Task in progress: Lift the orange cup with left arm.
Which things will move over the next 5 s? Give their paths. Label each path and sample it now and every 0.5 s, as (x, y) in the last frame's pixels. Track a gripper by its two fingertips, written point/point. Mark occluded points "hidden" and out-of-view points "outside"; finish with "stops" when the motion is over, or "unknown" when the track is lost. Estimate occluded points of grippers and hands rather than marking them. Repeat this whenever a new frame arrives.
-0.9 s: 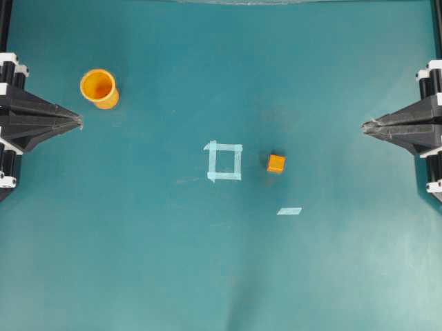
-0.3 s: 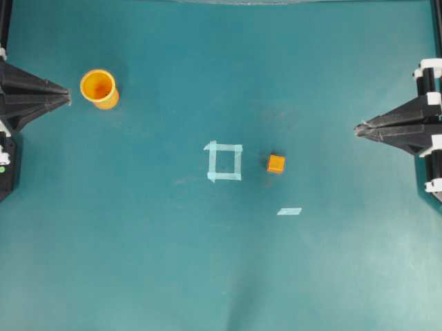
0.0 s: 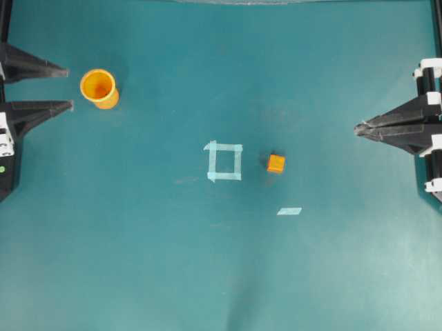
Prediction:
orange cup: (99, 89) (99, 89) (99, 89) (99, 89) (102, 88) (105, 87) (108, 86) (105, 85) (96, 75) (79, 61) (68, 51)
robot's left gripper: (68, 68)/(73, 108) (60, 41)/(77, 85) (64, 51)/(86, 85) (70, 72)/(94, 100) (85, 86)/(106, 115) (94, 82)/(116, 110) (106, 78)/(129, 106) (109, 80)/(128, 103) (99, 70)/(119, 94) (83, 57)/(103, 84) (74, 45)/(95, 73)
robot's right gripper: (359, 141)/(358, 123) (359, 141)/(357, 123) (358, 141)/(356, 124) (357, 142)/(355, 124) (357, 142)/(355, 124) (355, 143)/(354, 125) (353, 143)/(351, 126) stops

